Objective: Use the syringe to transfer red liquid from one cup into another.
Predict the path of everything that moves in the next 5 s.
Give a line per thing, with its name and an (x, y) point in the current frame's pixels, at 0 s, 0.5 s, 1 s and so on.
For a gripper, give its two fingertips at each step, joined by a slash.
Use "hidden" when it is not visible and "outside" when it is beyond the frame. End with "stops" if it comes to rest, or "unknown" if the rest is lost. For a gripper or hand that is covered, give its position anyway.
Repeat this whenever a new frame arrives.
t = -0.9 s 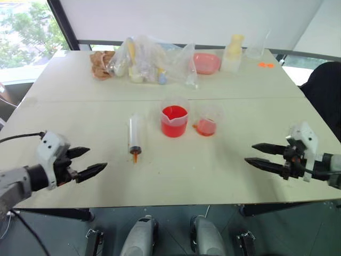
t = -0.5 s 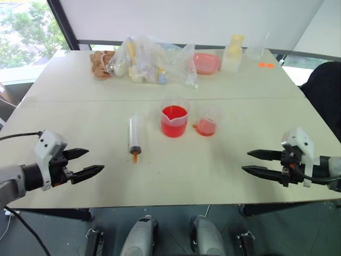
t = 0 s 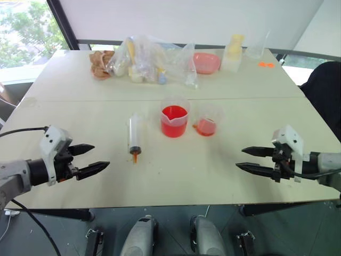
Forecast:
clear syringe with orange tip: (135, 136) (133, 137) (134, 137) (135, 135) (135, 121) (169, 54) (177, 79) (183, 84) (186, 88) (185, 90) (186, 84)
left gripper: (110, 162)/(95, 147) (129, 126)/(113, 117) (137, 133)/(127, 124) (142, 127)/(129, 125) (144, 109)/(133, 107) (185, 37)/(168, 34) (192, 72)/(176, 60) (199, 77)/(182, 65) (202, 83)/(186, 71) (199, 84)/(184, 73) (198, 82)/(182, 71)
right gripper: (235, 164)/(241, 150) (234, 145)/(239, 128) (216, 150)/(219, 130) (209, 153)/(212, 132) (212, 148)/(216, 127) (238, 72)/(253, 50) (224, 41)/(245, 19) (208, 52)/(225, 30) (198, 62)/(210, 39) (197, 60)/(198, 54) (198, 55)/(198, 49)

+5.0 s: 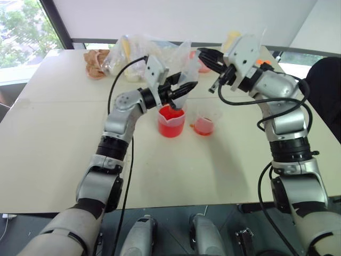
clear syringe with orange tip: (186, 84) (178, 82) (182, 47) (218, 62) (225, 74) (223, 77) (222, 82) (224, 85) (228, 73) (168, 52) (130, 115)
left gripper: (198, 82)/(182, 71) (190, 84)/(174, 76) (197, 37)/(179, 30) (235, 56)/(215, 47) (241, 71)/(222, 62) (239, 75)/(222, 64) (239, 79)/(222, 68) (242, 79)/(224, 68) (246, 65)/(228, 54) (182, 39)/(168, 33) (140, 103)/(127, 98)
right gripper: (198, 55)/(198, 49) (205, 48)/(220, 26) (248, 51)/(270, 32) (269, 33)/(295, 14) (247, 37)/(270, 16) (241, 42)/(246, 30) (241, 50)/(241, 41) (239, 61)/(243, 50) (243, 63)/(262, 44) (217, 109)/(229, 85) (188, 141)/(192, 119)

